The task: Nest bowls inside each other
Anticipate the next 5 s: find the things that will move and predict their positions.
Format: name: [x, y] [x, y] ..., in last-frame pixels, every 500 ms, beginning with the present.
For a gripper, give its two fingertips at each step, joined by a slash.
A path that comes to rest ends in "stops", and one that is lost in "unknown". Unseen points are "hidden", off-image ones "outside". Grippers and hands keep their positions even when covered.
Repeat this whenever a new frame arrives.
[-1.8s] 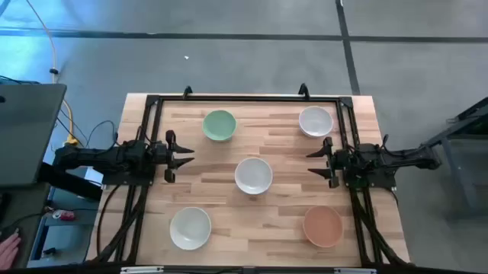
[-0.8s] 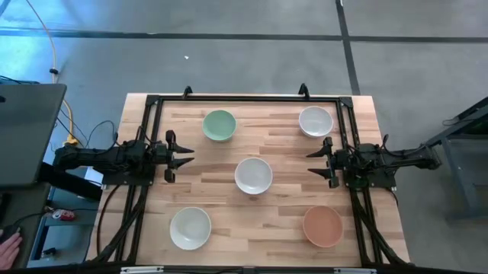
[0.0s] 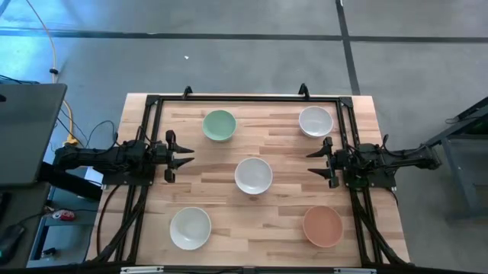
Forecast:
robot's right gripper: [307, 169]/[306, 157] [307, 169]/[306, 157] [307, 169]/[306, 157] [307, 169]/[306, 157] [307, 169]/[306, 157] [310, 165]/[308, 153] [312, 155]/[309, 148] [310, 157]/[308, 149] [317, 146]/[316, 136] [338, 107]/[345, 104] [341, 104]/[351, 104]

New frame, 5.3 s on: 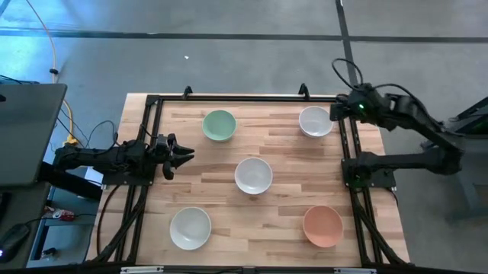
lavender-white bowl: [316, 122] [316, 122] [316, 122] [316, 122] [316, 122] [316, 122] [316, 122] [316, 123] [314, 123] [307, 122] [303, 123]
robot's right gripper: [333, 106]/[344, 104] [328, 106]/[337, 99] [322, 106]/[330, 101] [324, 110]/[330, 103] [320, 109]/[326, 103] [319, 111]/[325, 105] [317, 108]/[320, 106] [319, 114]/[323, 112] [319, 113]/[320, 112] [317, 115]/[318, 114] [313, 117]/[313, 117]

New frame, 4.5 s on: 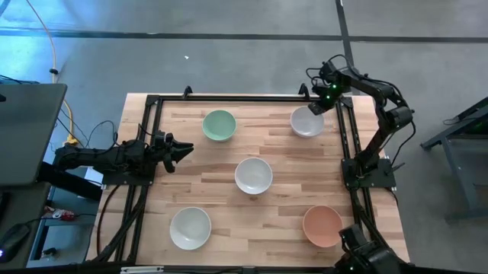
lavender-white bowl: [307, 122] [303, 123] [299, 125] [286, 131] [273, 141] [263, 156] [255, 167] [254, 172] [254, 173] [253, 176] [251, 178]
robot's right gripper: [317, 115]/[318, 114] [313, 117]/[313, 117] [310, 119]/[310, 119] [299, 127]/[299, 127] [285, 131]/[285, 131] [277, 148]/[277, 148] [269, 163]/[269, 163] [269, 163]/[269, 163] [270, 162]/[270, 162] [267, 168]/[267, 168] [259, 165]/[265, 161]

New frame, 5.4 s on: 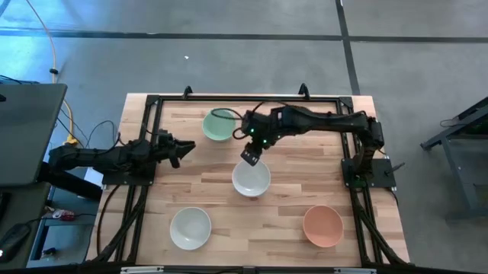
robot's left gripper: [195, 142]/[196, 145] [196, 139]/[198, 139] [196, 122]/[199, 123] [198, 119]/[201, 120] [200, 120]/[204, 122] [201, 118]/[205, 120] [199, 116]/[204, 118] [200, 120]/[204, 122] [202, 125]/[206, 127] [206, 127]/[206, 127] [210, 122]/[210, 122]
robot's right gripper: [247, 152]/[252, 145] [237, 138]/[239, 128] [245, 149]/[241, 138] [240, 133]/[239, 123] [261, 126]/[258, 115] [286, 124]/[281, 112] [307, 119]/[302, 105] [320, 116]/[314, 102] [324, 115]/[318, 101] [322, 118]/[317, 104] [320, 117]/[315, 103]

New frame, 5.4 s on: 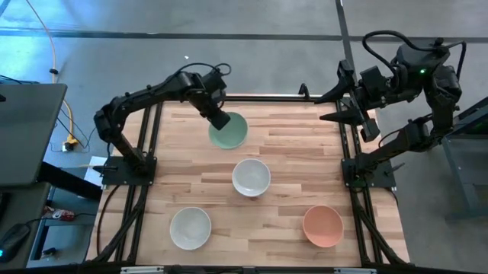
green bowl: [228, 130] [238, 148] [246, 166] [253, 174] [252, 172] [251, 178] stops
robot's left gripper: [219, 120]/[219, 120] [227, 136]/[227, 136] [238, 155]/[238, 155] [248, 159]/[248, 159] [246, 155]/[246, 155] [245, 161]/[245, 161] [248, 159]/[249, 163] [254, 155]/[256, 163] [228, 152]/[226, 162] [205, 155]/[202, 166] [194, 155]/[190, 167]
robot's right gripper: [320, 118]/[315, 104] [320, 118]/[315, 104] [320, 118]/[315, 104] [320, 119]/[315, 106] [320, 121]/[315, 109] [320, 122]/[315, 109] [320, 122]/[315, 109] [320, 123]/[315, 111] [321, 129]/[316, 117] [323, 132]/[319, 121] [320, 126]/[315, 114]

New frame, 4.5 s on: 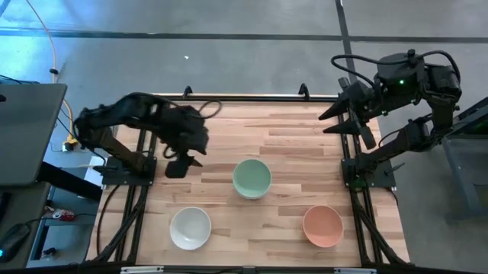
white bowl: [191, 228] [191, 228] [191, 228] [191, 228] [191, 228] [191, 228] [191, 228] [190, 228] [190, 227] [190, 226] [203, 205]
robot's left gripper: [205, 155]/[202, 166] [194, 155]/[190, 167] [182, 166]/[180, 177] [187, 185]/[185, 195] [187, 197]/[186, 207] [185, 201]/[184, 210] [183, 205]/[183, 213] [187, 209]/[187, 218] [190, 207]/[190, 213] [191, 209]/[191, 210] [203, 190]/[203, 190]
robot's right gripper: [323, 132]/[319, 121] [320, 126]/[315, 114] [323, 134]/[317, 121] [325, 136]/[318, 123] [330, 144]/[322, 130] [331, 146]/[323, 132] stops

